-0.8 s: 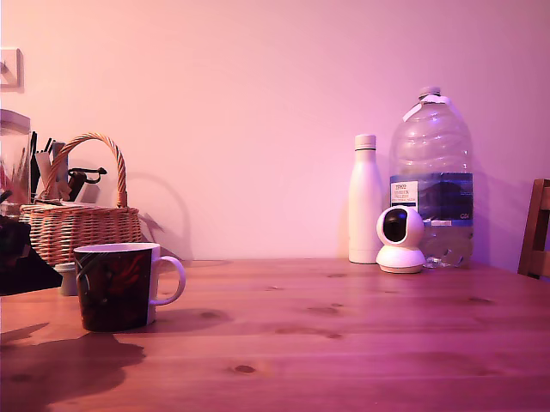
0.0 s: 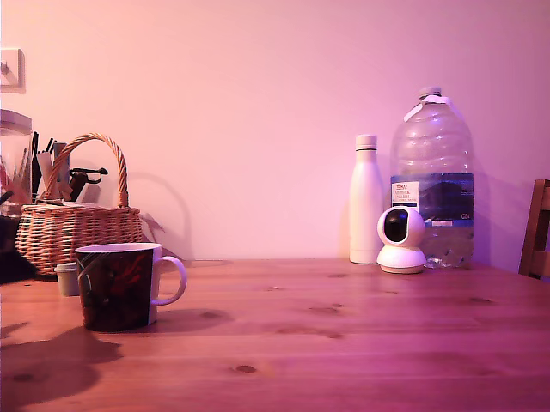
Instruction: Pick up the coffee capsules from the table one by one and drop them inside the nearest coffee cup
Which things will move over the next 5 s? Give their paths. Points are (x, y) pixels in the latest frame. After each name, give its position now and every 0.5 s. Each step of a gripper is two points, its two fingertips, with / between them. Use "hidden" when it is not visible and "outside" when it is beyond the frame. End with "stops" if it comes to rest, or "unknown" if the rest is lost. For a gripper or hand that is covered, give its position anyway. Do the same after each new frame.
small gray coffee capsule: (69, 279) (69, 279) (69, 279) (69, 279) (69, 279) (69, 279) hidden (69, 279) (69, 257) (67, 223) (49, 207)
gripper: outside/(35, 273) outside/(4, 270) outside/(5, 276) outside/(32, 265) (23, 276)/(63, 272) (40, 274)/(79, 272) (51, 278)/(88, 276) (61, 281)/(77, 280) (63, 283)/(77, 282) (65, 223)/(79, 222) (39, 218)/(56, 217)

